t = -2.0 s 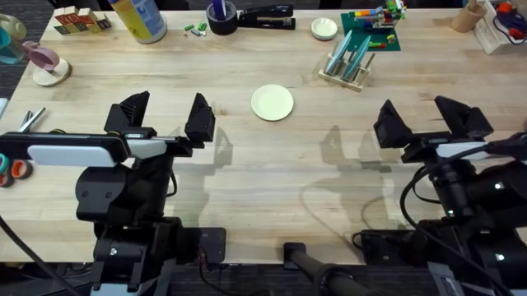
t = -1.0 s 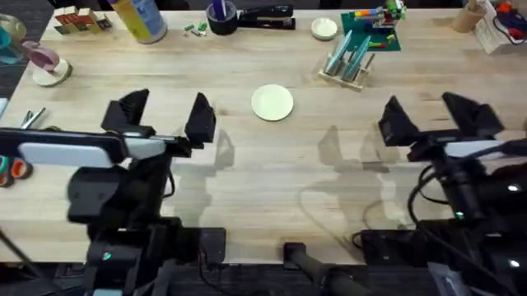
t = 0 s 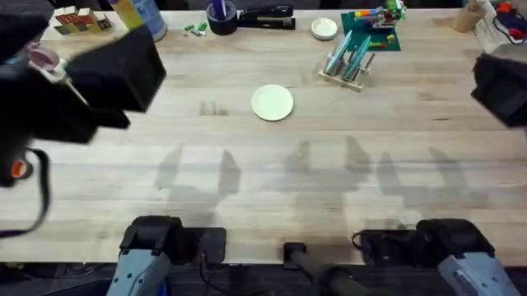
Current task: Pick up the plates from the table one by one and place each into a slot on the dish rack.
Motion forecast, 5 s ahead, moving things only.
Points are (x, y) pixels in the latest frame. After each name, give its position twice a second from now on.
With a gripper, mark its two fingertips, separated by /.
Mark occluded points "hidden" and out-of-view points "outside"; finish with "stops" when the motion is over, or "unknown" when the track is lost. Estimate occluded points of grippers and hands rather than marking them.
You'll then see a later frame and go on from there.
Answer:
robot's left gripper: (43, 15)/(135, 23) (67, 5)/(148, 9) (96, 15)/(166, 16) (101, 10)/(160, 11) (135, 11)/(135, 11) (194, 20)/(194, 20) (219, 42)/(219, 42) (243, 67)/(243, 67) (256, 80)/(256, 80) (260, 89)/(260, 88) (262, 96)/(262, 96)
robot's right gripper: (489, 56)/outside (468, 45)/outside (455, 48)/(525, 31) stops

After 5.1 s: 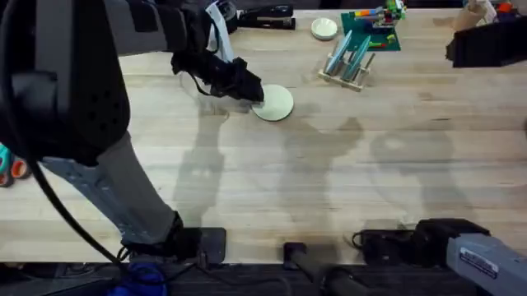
robot's right gripper: (455, 50)/(525, 32) (455, 50)/(525, 32) (455, 50)/(525, 32) (455, 50)/(525, 32) (455, 50)/(525, 32) (422, 46)/(476, 44) (369, 52)/(406, 62) (330, 65)/(360, 78) (302, 74)/(331, 88) (288, 80)/(315, 93) (279, 81)/(305, 94)

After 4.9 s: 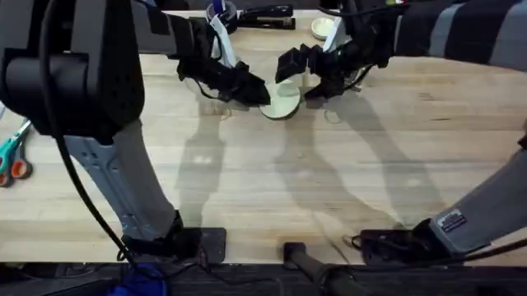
pale yellow plate: (279, 99) (279, 99) (280, 98) (279, 95) (278, 95) (278, 100) (310, 88) (354, 73) (376, 63) (377, 61) (380, 55)
robot's left gripper: (268, 100)/(268, 100) (268, 100)/(268, 100) (268, 99)/(268, 99) (267, 98)/(267, 98) (267, 98)/(267, 98) (262, 101)/(262, 101) (235, 87)/(235, 87) (201, 80)/(201, 80) (185, 82)/(187, 83) (162, 76)/(208, 88) (162, 76)/(208, 88)
robot's right gripper: (280, 80)/(306, 94) (270, 81)/(296, 94) (271, 82)/(295, 94) (285, 87)/(285, 87) (285, 87)/(285, 87) (283, 91)/(283, 91) (311, 75)/(311, 75) (364, 57)/(364, 57) (384, 46)/(384, 46) (384, 45)/(384, 45) (402, 35)/(403, 35)

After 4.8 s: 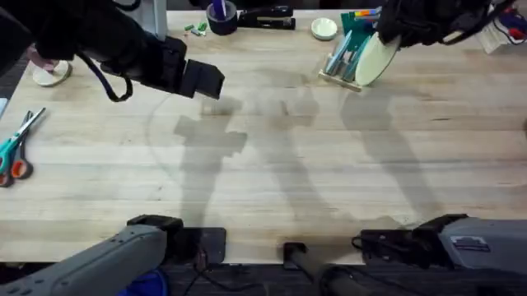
pale yellow plate: (378, 57) (383, 51) (389, 47) (391, 47) (388, 46) (386, 48) (379, 56) (376, 60) stops
robot's right gripper: (392, 40)/(392, 40) (417, 29)/(417, 29) (402, 36)/(402, 36) (407, 29)/(407, 29) (404, 36)/(404, 36) (398, 38)/(398, 38) (390, 48)/(390, 48) (389, 48)/(389, 48) (385, 50)/(385, 51) (381, 48)/(389, 52) (378, 47)/(392, 54)

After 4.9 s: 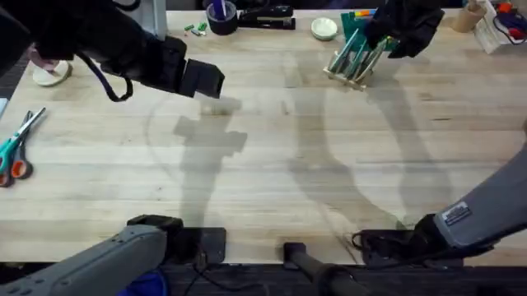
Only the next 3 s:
robot's right gripper: (378, 46)/(392, 53) (370, 41)/(406, 57) (400, 21)/(448, 38) (443, 7)/(508, 24) (468, 34)/outside (482, 57)/outside (478, 75)/outside

